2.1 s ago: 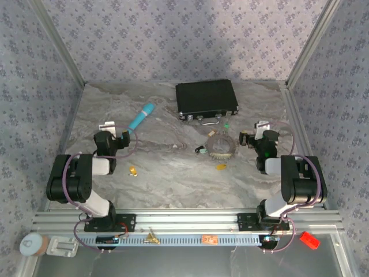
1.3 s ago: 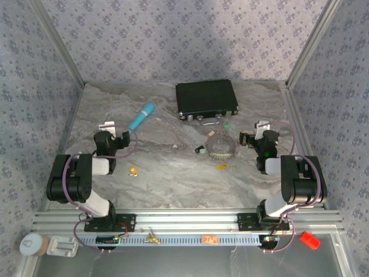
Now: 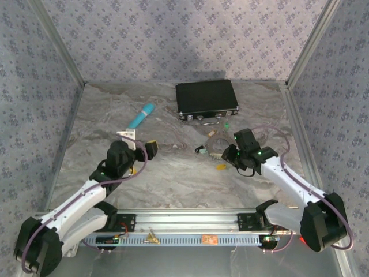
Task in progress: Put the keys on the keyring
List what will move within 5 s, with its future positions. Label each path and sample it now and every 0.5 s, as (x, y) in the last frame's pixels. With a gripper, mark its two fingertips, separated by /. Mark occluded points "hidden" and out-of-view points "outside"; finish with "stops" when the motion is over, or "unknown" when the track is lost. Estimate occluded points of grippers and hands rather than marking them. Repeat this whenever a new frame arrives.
robot's left gripper: (135, 140)/(154, 141) (140, 143)/(158, 145) (141, 143)/(160, 145) (141, 143)/(159, 144) (140, 142)/(158, 143) (138, 140)/(157, 142) (137, 140)/(156, 141) (136, 139)/(155, 140) (143, 138)/(162, 143) (186, 145)/(193, 156) (202, 151)/(205, 158)
robot's right gripper: (224, 156)/(228, 159) (218, 160)/(221, 163) (215, 156)/(218, 159) (215, 157)/(218, 159) (214, 157)/(217, 159) (214, 157)/(217, 160) (214, 157)/(216, 159) (214, 157)/(215, 158) (214, 155)/(214, 155) (213, 154)/(213, 154) (211, 153)/(211, 153)

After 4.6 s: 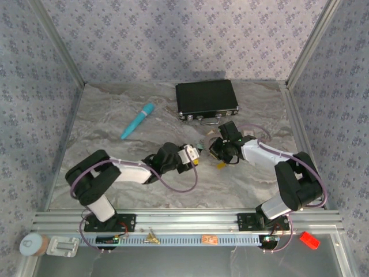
large metal keyring with tagged keys: (216, 143) (215, 143) (214, 143) (214, 143) (214, 143) (214, 144) (212, 147) (210, 152) (207, 158) (206, 161) (206, 162)
robot's left gripper: (192, 150)/(197, 159) (203, 152)/(206, 159) (204, 151)/(207, 156) (205, 150)/(207, 155) (206, 151)/(206, 151) (206, 151)/(206, 151) (205, 151)/(205, 151) (197, 147)/(197, 147) (194, 155)/(194, 155) (193, 158)/(193, 158) (193, 158)/(193, 158)
robot's right gripper: (212, 153)/(212, 154) (211, 152)/(211, 152) (210, 152)/(210, 152) (209, 152)/(209, 152) (209, 149)/(209, 150) (209, 149)/(209, 149) (224, 130)/(230, 136) (218, 129)/(225, 124) (200, 157)/(201, 151) (197, 161)/(198, 156) (197, 162)/(198, 155)

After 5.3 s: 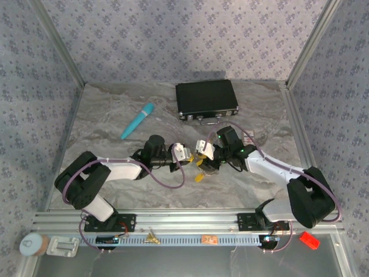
large metal keyring with tagged keys: (206, 162) (206, 161) (205, 160) (201, 160) (198, 162) (195, 165) (192, 166) (188, 166) (187, 166) (187, 166) (183, 159)
robot's left gripper: (193, 158)/(193, 158) (193, 158)/(193, 158) (188, 149)/(191, 157) (184, 152)/(187, 160) (184, 154)/(187, 163) (181, 148)/(185, 157) (178, 157)/(181, 162) (183, 161)/(185, 165) (184, 162)/(185, 166) (184, 164)/(184, 165) (181, 156)/(181, 156)
robot's right gripper: (197, 164)/(198, 157) (197, 161)/(197, 159) (197, 159)/(197, 159) (194, 159)/(194, 159) (193, 162)/(193, 162) (191, 164)/(191, 164) (190, 164)/(190, 164) (188, 164)/(188, 164) (187, 163)/(187, 163) (186, 164)/(186, 164) (188, 161)/(188, 157)

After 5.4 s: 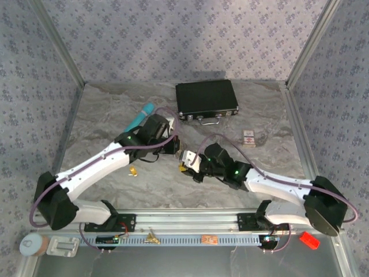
large metal keyring with tagged keys: (180, 154) (174, 162) (176, 165) (175, 166) (175, 166) (174, 167) (175, 166) (175, 166) (176, 167) (177, 166) (180, 166)
robot's left gripper: (179, 145)/(179, 145) (176, 156)/(176, 156) (180, 158)/(180, 158) (178, 161)/(178, 161) (179, 160)/(179, 160) (179, 160)/(179, 160) (160, 146)/(166, 135) (163, 150)/(168, 158) (175, 155)/(175, 163) (177, 159)/(177, 160) (179, 161)/(179, 161)
robot's right gripper: (180, 168)/(180, 167) (179, 161)/(180, 157) (182, 166)/(184, 161) (182, 165)/(184, 161) (179, 164)/(180, 160) (179, 160)/(179, 160) (179, 160)/(179, 159) (181, 160)/(181, 160) (181, 162)/(181, 161) (180, 162)/(180, 162) (185, 162)/(187, 156)

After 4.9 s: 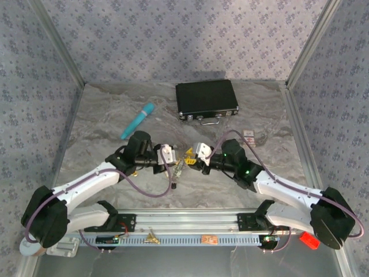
robot's right gripper: (185, 160)/(186, 154) (185, 165)/(186, 159) (183, 164)/(184, 160) (183, 162)/(185, 157) (180, 163)/(181, 160) (181, 166)/(182, 161) (182, 166)/(182, 164) (181, 166)/(181, 165) stops

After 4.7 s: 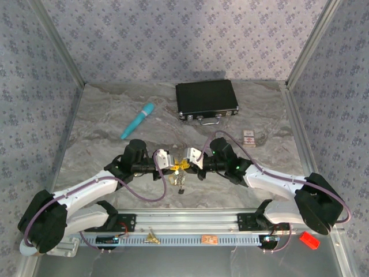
large metal keyring with tagged keys: (179, 167) (179, 167) (180, 167) (180, 167) (180, 167) (179, 163) (176, 157) (145, 142) (133, 141) stops
robot's left gripper: (179, 164)/(179, 166) (179, 165)/(179, 165) (179, 165)/(179, 165) (179, 165)/(179, 165) (179, 164)/(179, 166) (179, 163)/(179, 163) (168, 146)/(168, 146) (136, 132)/(136, 132) (121, 131)/(121, 131) stops
robot's right gripper: (180, 167)/(180, 166) (181, 169)/(182, 164) (184, 170)/(184, 165) (182, 167)/(182, 165) (181, 166)/(181, 166) (183, 165)/(184, 159) (196, 147)/(199, 143) (166, 170)/(167, 164) (142, 178)/(144, 173) (138, 177)/(140, 171) (136, 174)/(137, 171)

